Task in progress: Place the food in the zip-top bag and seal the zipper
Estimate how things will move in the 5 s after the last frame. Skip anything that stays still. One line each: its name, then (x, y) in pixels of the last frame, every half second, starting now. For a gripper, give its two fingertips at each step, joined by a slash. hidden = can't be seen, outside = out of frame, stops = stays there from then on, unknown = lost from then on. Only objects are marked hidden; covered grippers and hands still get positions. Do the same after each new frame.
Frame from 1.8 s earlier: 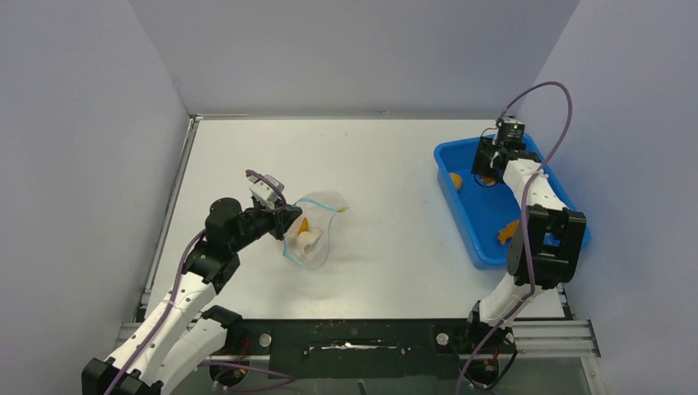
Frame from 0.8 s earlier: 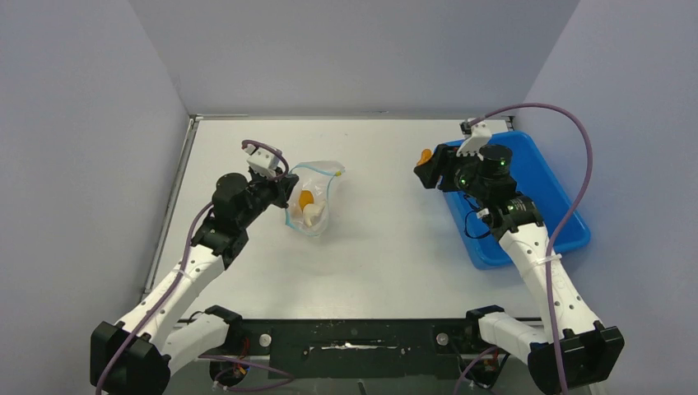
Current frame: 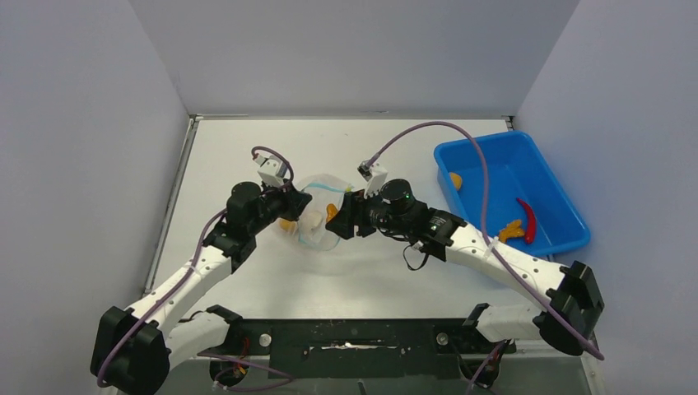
orange fried food piece: (333, 214) (328, 214) (324, 216) (320, 222) (314, 230) (311, 234) stops
off-white food piece: (313, 220) (312, 222) (311, 223) (310, 224) (307, 228) (306, 231) (304, 232) (303, 232) (302, 231) (302, 233) (305, 238)
robot's left gripper: (310, 195)/(310, 195) (309, 194)/(311, 195) (312, 197)/(312, 197) (312, 198)/(312, 198) (310, 201)/(310, 201) (308, 206)/(308, 206) (307, 211)/(307, 211) (305, 216)/(305, 216) (304, 212)/(304, 212) stops
robot's right gripper: (330, 224)/(344, 219) (321, 218)/(336, 214) (317, 211)/(334, 208) (315, 209)/(338, 205) (334, 198)/(355, 190) (419, 166)/(434, 165) (472, 164)/(487, 167) (467, 179)/(482, 187) (457, 170)/(472, 179) (450, 171)/(467, 180) (451, 174)/(463, 181)

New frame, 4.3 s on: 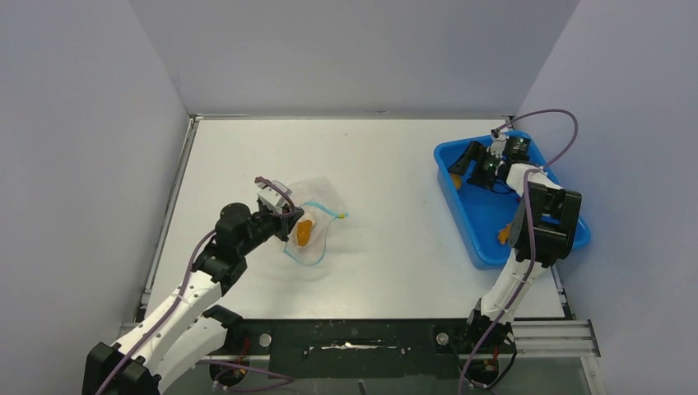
orange fried food piece: (304, 232) (305, 234) (306, 236) (308, 237) (311, 235) (319, 230) stops
round yellow fruit: (454, 181) (459, 184) (465, 186) (475, 183) (466, 175) (423, 173) (358, 192) (326, 210) (330, 209) (332, 213) (329, 224)
off-white food piece: (301, 230) (304, 236) (307, 242) (309, 247) (310, 245) (312, 236) stops
robot's left gripper: (303, 210)/(303, 210) (302, 208)/(302, 208) (300, 208)/(300, 208) (297, 206)/(297, 206) (299, 195)/(299, 195) (306, 184)/(306, 184) (310, 186)/(310, 186) (312, 190)/(312, 190) stops
robot's right gripper: (450, 170)/(467, 179) (449, 175)/(464, 183) (457, 176)/(467, 182) (477, 176)/(490, 181) (462, 164)/(476, 168) (421, 162)/(435, 161) (355, 185)/(367, 180) (322, 206)/(334, 200) (322, 207)/(335, 201) (323, 209)/(339, 201) (324, 206)/(345, 195)

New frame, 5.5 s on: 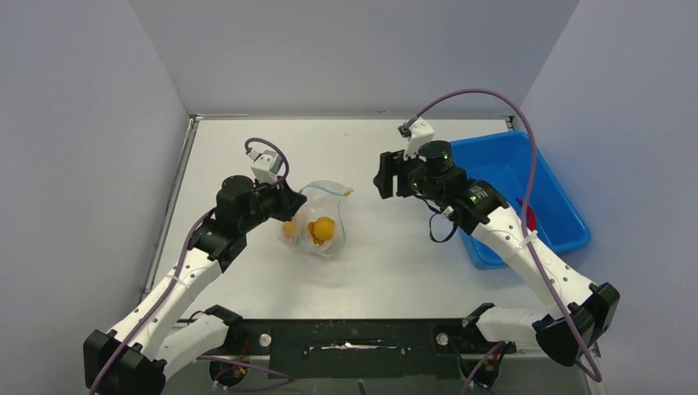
clear zip-top bag: (316, 218) (321, 225) (324, 229) (328, 232) (329, 234) (327, 232) stops
round yellow fruit: (324, 228) (324, 238) (326, 241) (329, 243) (332, 245) (332, 243) (330, 243) (329, 243) (327, 242) stops
knobbly orange food piece: hidden (510, 231) (510, 231) (510, 231) (510, 231) (510, 231) (510, 231) (504, 228) (503, 225) (505, 215) (497, 194)
robot's left gripper: (305, 197)/(305, 197) (311, 209)/(311, 209) (313, 215)/(313, 215) (318, 225)/(318, 225) (324, 231)/(324, 231) (322, 232)/(322, 232) (321, 232)/(321, 232) (321, 234)/(321, 234) (320, 235)/(320, 235) (320, 236)/(320, 236) (325, 226)/(325, 226)
robot's right gripper: (377, 180)/(400, 173) (428, 174)/(451, 174) (479, 187)/(499, 194) (496, 203)/(511, 212) (500, 204)/(519, 210) (508, 214)/(523, 222) (511, 220)/(525, 229) (506, 216)/(511, 219) (508, 215)/(510, 216) (512, 200)/(514, 201) (509, 155)/(512, 156)

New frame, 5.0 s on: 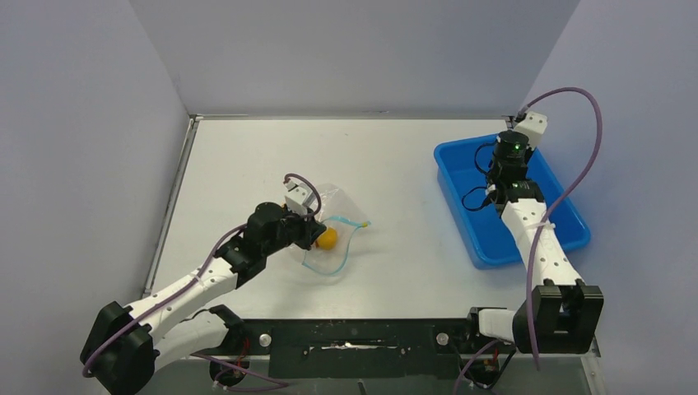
clear zip-top bag: (327, 229) (329, 227) (333, 228) (332, 227) (336, 225) (341, 223) (341, 222) (337, 229) (333, 237) (332, 241) (331, 245)
round yellow fruit: (326, 238) (338, 237) (341, 239) (344, 237) (347, 236) (351, 234) (348, 229) (345, 238) (343, 249) (340, 250) (337, 251)
knobbly orange food piece: (497, 194) (466, 178) (402, 192) (363, 206) (356, 214) (350, 221) (339, 229) (333, 242) (328, 254) (324, 255) (321, 255)
round orange-tan food: hidden (301, 231) (306, 231) (309, 230) stops
robot's left gripper: (325, 226)/(325, 226) (329, 207)/(329, 207) (333, 205)/(333, 205) (335, 203)/(335, 203) (337, 199)/(337, 199) (339, 199)/(339, 199) (333, 197)/(333, 197) (315, 197)/(315, 197) (311, 219)/(311, 219) stops
robot's right gripper: (510, 156)/(512, 157) (470, 147)/(472, 148) (396, 165)/(398, 165) (353, 181)/(355, 181) (342, 190)/(344, 190) (345, 199)/(347, 198) (345, 204)/(359, 197) (374, 184)/(396, 176) (451, 165)/(477, 166) (479, 173)/(505, 175) (498, 190)/(522, 190)

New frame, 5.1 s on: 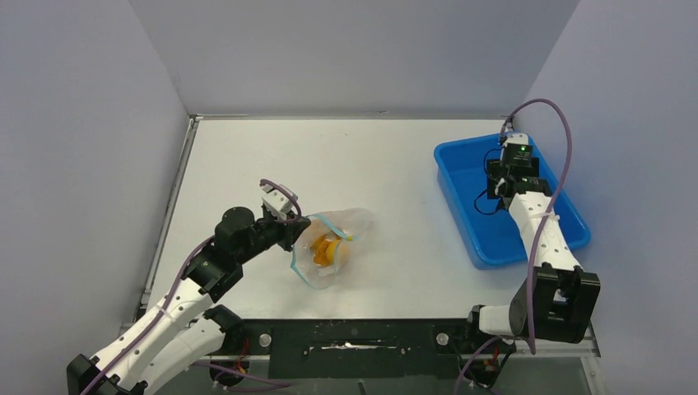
red chili pepper: hidden hidden hidden (529, 220) hidden hidden hidden hidden hidden (518, 217) (508, 201)
robot's left gripper: (310, 220)/(310, 220) (307, 219)/(307, 219) (303, 216)/(303, 216) stops
robot's right gripper: (503, 192)/(525, 191) (514, 197)/(532, 197) (514, 208)/(528, 205) (524, 202)/(536, 200) (516, 207)/(529, 205) (515, 210)/(525, 208) (515, 207)/(525, 205) (523, 208)/(534, 207) (523, 211)/(532, 210) (511, 206)/(516, 205) (504, 173)/(508, 172)

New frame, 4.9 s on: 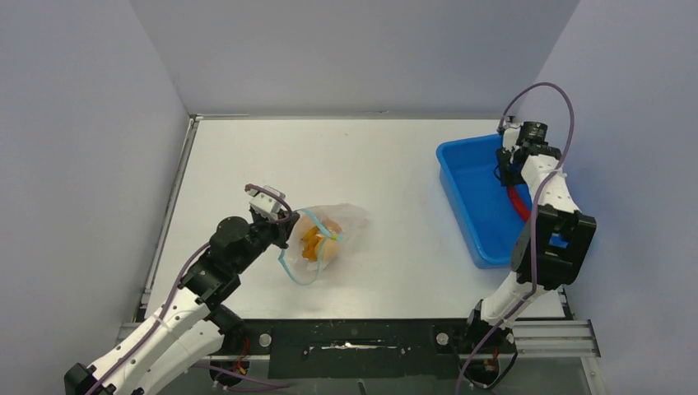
clear zip-top bag: (321, 241) (323, 236) (326, 231) (328, 233) (330, 235) (332, 239) (333, 241) (333, 243) (331, 246) (330, 250) (332, 254)
orange fried food piece: (313, 240) (319, 236) (326, 232) (328, 235) (330, 239) (332, 243) (336, 247) (338, 251) (334, 252) (332, 255) (334, 261)
round yellow fruit: (328, 249) (330, 247) (333, 246) (335, 249) (338, 252) (340, 253) (344, 245) (347, 240) (346, 239) (345, 242) (347, 248)
knobbly orange food piece: (310, 250) (315, 249) (320, 248) (323, 250) (327, 253) (330, 256) (336, 258) (339, 259) (333, 261) (331, 264) (334, 271)
red chili pepper: (520, 205) (464, 185) (408, 165) (372, 186) (345, 212) (334, 227) (338, 232) (341, 232) (341, 229) (336, 233) (338, 241)
round orange-tan food: (308, 226) (310, 229) (313, 232) (315, 237) (318, 242) (319, 246) (318, 249) (315, 252) (310, 252) (309, 254) (315, 260)
robot's left gripper: (298, 213)/(298, 213) (307, 198)/(307, 198) (318, 201)/(318, 201) (324, 203)/(324, 203) (326, 205)/(326, 205) (330, 209)/(330, 209) (332, 210)/(332, 210) (331, 211)/(331, 211) (331, 214)/(331, 214) (328, 221)/(328, 221) (326, 222)/(326, 222)
robot's right gripper: (506, 183)/(510, 183) (489, 151)/(494, 149) (393, 158)/(397, 154) (335, 189)/(336, 183) (316, 225)/(316, 219) (326, 238)/(326, 232) (337, 247)/(336, 232) (357, 247)/(357, 224) (372, 251)/(373, 229) (368, 247)/(369, 228) (366, 237)/(366, 236)

